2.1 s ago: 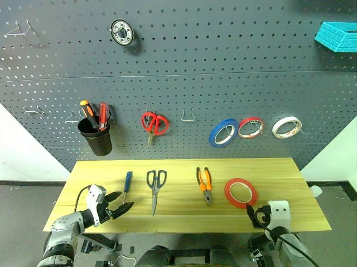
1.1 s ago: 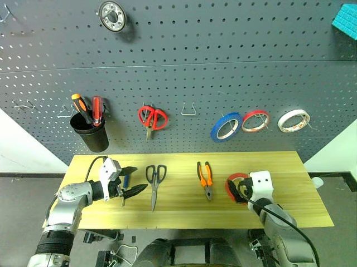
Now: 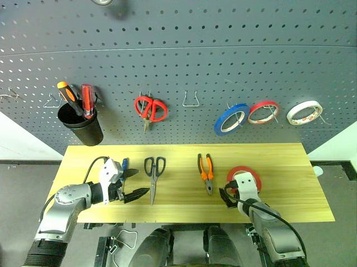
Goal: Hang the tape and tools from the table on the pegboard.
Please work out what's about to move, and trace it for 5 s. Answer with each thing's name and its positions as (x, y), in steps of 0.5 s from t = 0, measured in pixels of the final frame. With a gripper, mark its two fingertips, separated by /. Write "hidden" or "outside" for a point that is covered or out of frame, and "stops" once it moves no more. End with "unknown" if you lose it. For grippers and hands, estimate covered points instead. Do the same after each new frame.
large red tape roll: (244, 181) (245, 180) (246, 181) (251, 179) (271, 168) (273, 155) (274, 141) (275, 127) (264, 125) (256, 120) (251, 117)
left gripper: (139, 171)/(150, 189) (139, 170)/(151, 188) (139, 168)/(151, 186) (142, 164)/(153, 182) (153, 151)/(163, 171) (158, 148)/(167, 170) (160, 143)/(169, 166) (162, 139)/(170, 162) (160, 136)/(169, 160) stops
right gripper: (220, 188)/(243, 185) (224, 187)/(242, 185) (229, 186)/(240, 184) (236, 183)/(242, 182) (250, 174)/(259, 171) (253, 159)/(263, 158) (254, 145)/(264, 144) (254, 131)/(265, 130) (245, 128)/(254, 127) (239, 133)/(254, 131) (237, 145)/(261, 142)

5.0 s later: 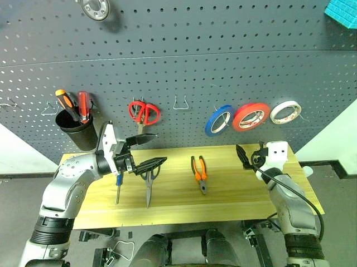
large red tape roll: (251, 117) (249, 117) (252, 113) (258, 109) (260, 107) (261, 105) (263, 104) stops
orange-handled pliers: (200, 174) (199, 174) (199, 171) (200, 168) (200, 166) (200, 166) (200, 165) (200, 164) (200, 164) (199, 164) (202, 163)
dark blue scissors: (149, 180) (148, 180) (148, 177) (148, 173) (147, 172) stops
left gripper: (158, 135)/(167, 158) (147, 156)/(158, 175) (138, 170)/(151, 189) (135, 174)/(150, 192) (128, 172)/(144, 189) (128, 172)/(145, 189) (128, 172)/(145, 189) (128, 172)/(145, 189) (129, 170)/(146, 187) (130, 169)/(147, 186) (133, 164)/(149, 182)
right gripper: (237, 145)/(261, 142) (219, 167)/(242, 165) (203, 166)/(226, 162) (190, 161)/(213, 159) (189, 163)/(211, 160) (186, 161)/(209, 159) (187, 163)/(208, 160) (191, 166)/(208, 164) (196, 170)/(204, 169) (196, 171)/(204, 170) (199, 170)/(208, 169)

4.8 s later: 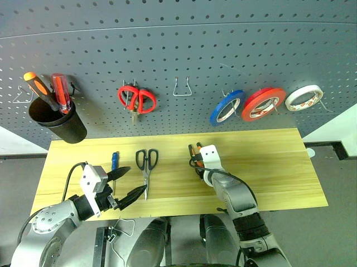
large red tape roll: (264, 104) (264, 104) (262, 104) (258, 108) (254, 110) (252, 110) (250, 109) stops
orange-handled pliers: (199, 163) (208, 163) (217, 163) (216, 138) (208, 89) (196, 63) (184, 45) (174, 46) (168, 56) (168, 59) (170, 60)
left gripper: (131, 167)/(147, 185) (134, 160)/(150, 177) (134, 156)/(147, 174) (131, 152)/(144, 169) (128, 146)/(143, 160) (123, 145)/(140, 159) (118, 146)/(137, 159) stops
right gripper: (196, 171)/(204, 170) (203, 169)/(213, 167) (211, 168)/(224, 163) (208, 147)/(224, 138) (197, 101)/(218, 92) (184, 77)/(207, 69) (171, 60)/(195, 53) (162, 59)/(186, 52) (159, 67)/(179, 61) stops

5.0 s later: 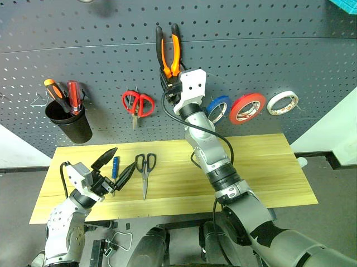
large red tape roll: (248, 108) (247, 108) (246, 108) (246, 108) (249, 108) (252, 109) (255, 109) stops
orange-handled pliers: (170, 60) (172, 63) (174, 70) (176, 84) (176, 86) (178, 85) (182, 85) stops
left gripper: (118, 147)/(137, 161) (118, 147)/(137, 161) (119, 146)/(138, 160) (119, 146)/(138, 160) (119, 147)/(137, 161) (119, 155)/(140, 165) (120, 164)/(144, 171) (129, 174)/(154, 175) (132, 176)/(157, 176) (133, 175)/(158, 175) (134, 173)/(159, 173)
right gripper: (161, 68)/(180, 63) (163, 73)/(182, 67) (165, 80)/(183, 74) (159, 82)/(186, 75) (174, 95)/(202, 85) (184, 120)/(209, 107) (191, 146)/(213, 132) (197, 162)/(217, 146) (207, 173)/(226, 156) (213, 184)/(231, 164) (215, 185)/(233, 164)

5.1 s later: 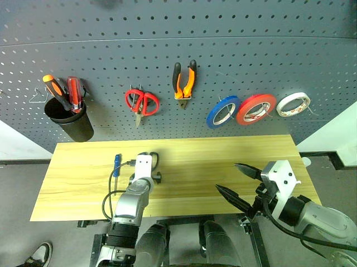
dark blue scissors: (148, 172) (148, 172) (149, 172) (151, 169) (160, 160) (168, 151) (174, 146) (166, 137) (134, 131) (132, 126) (130, 122)
left gripper: (134, 173)/(159, 173) (134, 174)/(158, 174) (142, 175)/(153, 176) (148, 174)/(152, 175) (155, 165)/(159, 167) (162, 156)/(166, 158) (164, 152)/(168, 155) (154, 141)/(160, 146) (126, 136)/(133, 139) (124, 132)/(131, 135) (122, 128)/(129, 131)
right gripper: (215, 185)/(234, 164) (216, 183)/(234, 162) (217, 181)/(235, 161) (216, 181)/(235, 161) (216, 181)/(235, 161) (216, 180)/(235, 161) (215, 179)/(235, 159) (216, 176)/(236, 156) (217, 176)/(237, 157) (217, 173)/(236, 151) (217, 169)/(237, 146)

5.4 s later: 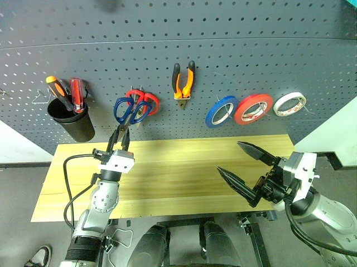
dark blue scissors: (129, 118) (128, 118) (135, 120) (136, 120) (134, 116) (131, 113) (140, 116) (143, 117) (139, 118) stops
left gripper: (120, 125)/(128, 127) (120, 124)/(128, 126) (127, 127)/(135, 129) (129, 127)/(137, 130) (127, 123)/(135, 126) (125, 120)/(133, 122) (120, 130)/(141, 138) (109, 151)/(134, 155) (100, 163)/(126, 165) (99, 164)/(124, 167) (98, 166)/(122, 168)
right gripper: (217, 166)/(237, 142) (215, 170)/(235, 144) (214, 170)/(234, 145) (215, 171)/(234, 146) (215, 172)/(234, 147) (215, 172)/(234, 147) (215, 174)/(234, 149) (215, 176)/(233, 152) (216, 178)/(234, 153) (217, 178)/(235, 154) (218, 178)/(237, 155)

